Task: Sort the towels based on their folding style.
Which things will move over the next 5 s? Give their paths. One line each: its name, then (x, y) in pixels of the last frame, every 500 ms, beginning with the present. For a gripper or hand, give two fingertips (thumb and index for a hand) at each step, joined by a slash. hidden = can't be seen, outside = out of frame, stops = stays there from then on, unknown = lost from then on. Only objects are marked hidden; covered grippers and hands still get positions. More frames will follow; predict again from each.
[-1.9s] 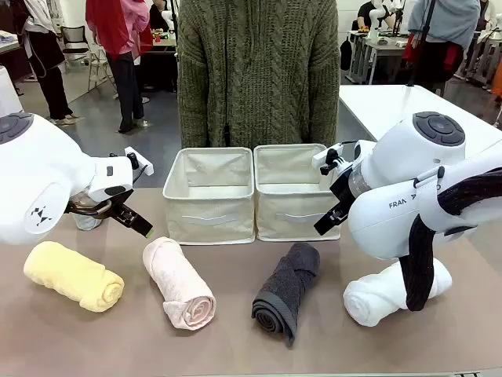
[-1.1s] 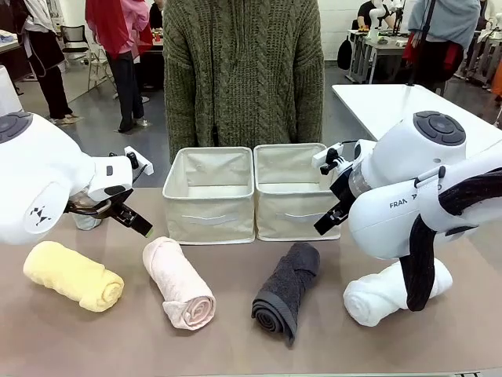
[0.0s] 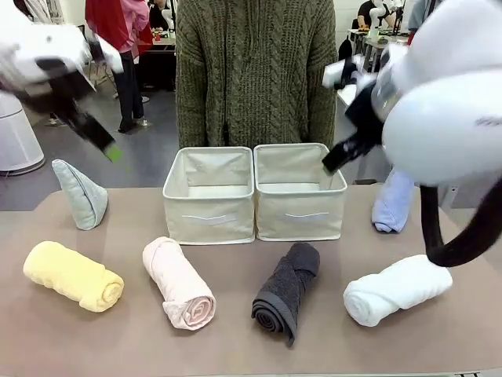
dark gray rolled towel: (286, 292) (286, 292) (286, 292) (286, 292) (286, 292) (286, 292) (286, 292) (286, 292) (286, 292) (286, 292) (289, 270)
hand on the right: outside outside outside outside outside outside outside (291, 142)/(321, 167) (280, 224)/(313, 255) (272, 268)/(305, 297) (278, 252)/(310, 275)
robot's left gripper: (113, 151)/(89, 132) (93, 112)/(68, 90) (95, 122)/(75, 105) (16, 94)/(42, 95) outside outside outside outside outside outside outside
robot's right gripper: (361, 147)/(327, 167) (368, 111)/(327, 136) (367, 122)/(331, 139) (435, 93)/(441, 87) (490, 111)/(495, 107) outside outside stops

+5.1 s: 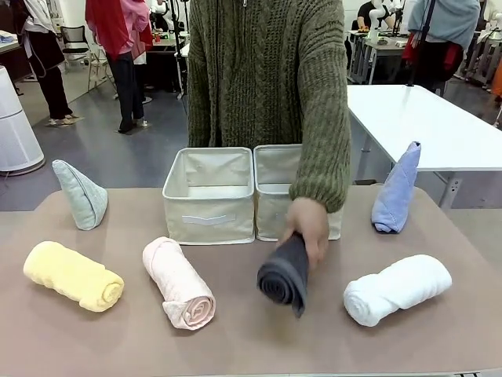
dark gray rolled towel: (290, 264) (293, 148) (297, 123) (294, 159) (293, 172) (292, 174) (292, 177) stops
mint green triangular folded towel: (82, 196) (82, 196) (82, 196) (82, 196) (82, 196) (82, 196) (82, 196) (82, 196) (80, 195) (58, 181) (19, 143)
hand on the left: outside outside (226, 148)/(225, 159) (263, 126)/(269, 138) (264, 130)/(268, 145) (264, 130)/(268, 145) (263, 130)/(268, 145) (263, 130)/(268, 145) (249, 136)/(250, 147) outside outside
hand on the right: (279, 247)/(311, 268) (301, 130)/(311, 172) (304, 106)/(296, 130) (294, 141)/(293, 170) (288, 154)/(286, 183) (284, 160)/(281, 185) (279, 163)/(274, 188) (275, 165)/(268, 190) (290, 148)/(293, 165) (325, 149)/(332, 159) outside
robot's left gripper: outside (13, 144)/outside (52, 166)/(23, 159) (52, 172)/(21, 164) (70, 181)/(28, 182) (79, 179)/(38, 181) (70, 178)/(59, 179) (66, 178)/(63, 178) (67, 179)/(61, 179) (44, 151)/(38, 150) outside

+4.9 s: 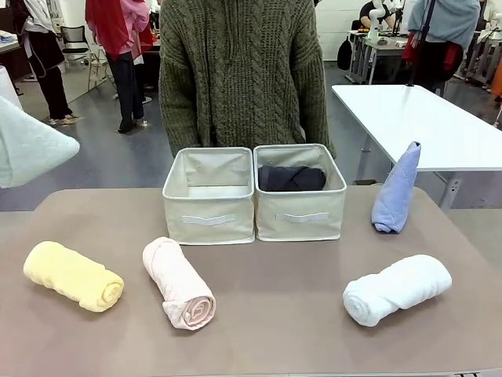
white rolled towel: (397, 289) (397, 289) (397, 289) (397, 289) (397, 289) (396, 288) (395, 286) (395, 223) (347, 134) (309, 141) (300, 169)
mint green triangular folded towel: (16, 145) (30, 135) (74, 138) (24, 154) (0, 163) (0, 165) (0, 165) (0, 165) (0, 165) (20, 145) (163, 132)
hand on the left: outside (242, 98)/(247, 109) (276, 112)/(284, 123) (320, 168)/(337, 186) (370, 235)/(391, 257) (394, 265)/(414, 288) (398, 270)/(416, 294) (390, 206)/(410, 228) (329, 123)/(346, 141) (296, 133)/(309, 148) (293, 157)/(298, 177)
hand on the right: outside outside (343, 177)/(348, 186) (346, 180)/(352, 187) outside outside (347, 173)/(351, 182) outside (348, 181)/(355, 186) (330, 157)/(339, 170) (322, 144)/(331, 159)
robot's left gripper: outside outside (58, 90)/(54, 88) outside outside outside outside outside outside outside (122, 84)/(121, 81)

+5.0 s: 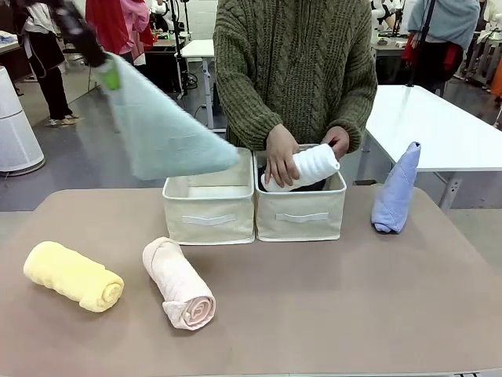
white rolled towel: (300, 169) (296, 177) (295, 184) (294, 187) stops
mint green triangular folded towel: (163, 132) (203, 144) (209, 141) (204, 151) (201, 161) (201, 169) (201, 190) (201, 201) (201, 200) (199, 199) (197, 196)
hand on the left: (293, 157)/(298, 177) (291, 168)/(297, 187) (296, 172)/(303, 190) (300, 175)/(307, 192) (303, 172)/(310, 188) (301, 147)/(309, 161) (297, 126)/(305, 137) (296, 108)/(304, 117) (257, 109)/(262, 118) (189, 109)/(184, 122) (110, 120)/(91, 139)
hand on the right: (322, 144)/(331, 159) (322, 145)/(329, 157) (322, 146)/(329, 157) (330, 158)/(337, 169) (337, 169)/(343, 180) (340, 174)/(344, 182) outside outside outside outside outside
robot's left gripper: (122, 84)/(121, 81) (174, 103)/(172, 100) (176, 97)/(175, 94) (181, 119)/(180, 115) (178, 121)/(177, 118) (181, 137)/(180, 133) (186, 168)/(186, 165) (185, 188)/(185, 180) (186, 192)/(186, 176) (179, 181)/(178, 160) (91, 140)/(87, 116)

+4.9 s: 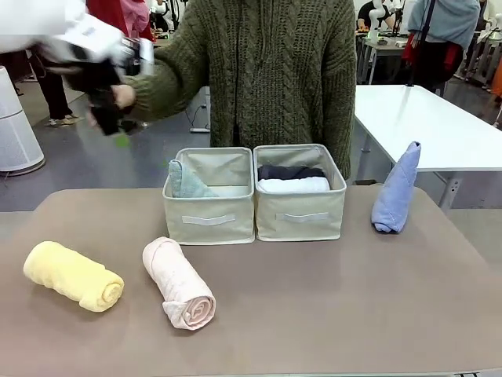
yellow rolled towel: (74, 276) (74, 276) (74, 276) (74, 276) (75, 256) (99, 181) (137, 102) (212, 69) (256, 81) (280, 124) (304, 167)
hand on the left: (120, 108)/(102, 128) (67, 169)/(46, 183) (82, 240)/(49, 268) (89, 260)/(64, 292) (86, 239)/(60, 268) (101, 157)/(82, 195) (132, 74)/(122, 118) (204, 51)/(205, 71) (247, 67)/(254, 80) (273, 109)/(279, 128) (298, 151)/(305, 176)
hand on the right: outside outside outside outside outside outside outside (336, 167)/(340, 174) (333, 161)/(338, 170) (328, 152)/(335, 162) (324, 143)/(332, 155)
robot's left gripper: (116, 143)/(113, 119) outside outside outside outside outside outside outside outside outside outside/(18, 147)

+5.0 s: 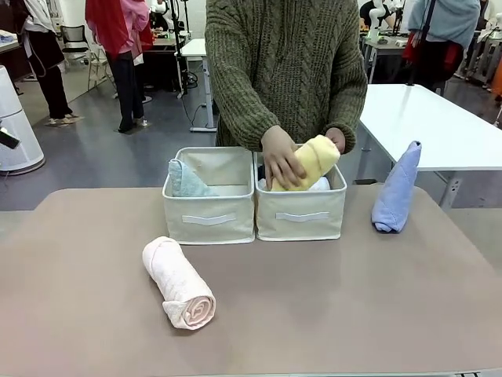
yellow rolled towel: (304, 167) (304, 176) (303, 186) hidden hidden hidden hidden hidden hidden hidden hidden
hand on the left: (298, 151)/(305, 176) (300, 161)/(307, 183) (302, 171)/(308, 191) (302, 177)/(307, 196) (301, 183)/(306, 201) (278, 178)/(280, 194) (220, 156)/(217, 169) outside outside outside outside
hand on the right: (324, 143)/(332, 155) (323, 144)/(331, 155) (323, 145)/(330, 156) (323, 146)/(331, 157) (324, 147)/(331, 157) (325, 148)/(332, 158) outside outside outside outside (263, 95)/(260, 104)
robot's left gripper: outside/(18, 147) outside outside outside stops
robot's right gripper: outside outside outside (463, 91)/(439, 97) (458, 87)/(432, 92) (459, 96)/(429, 100) (429, 124)/(396, 120) (438, 132)/(404, 125) (438, 132)/(404, 125) (440, 148)/(406, 140) (426, 162)/(403, 156)

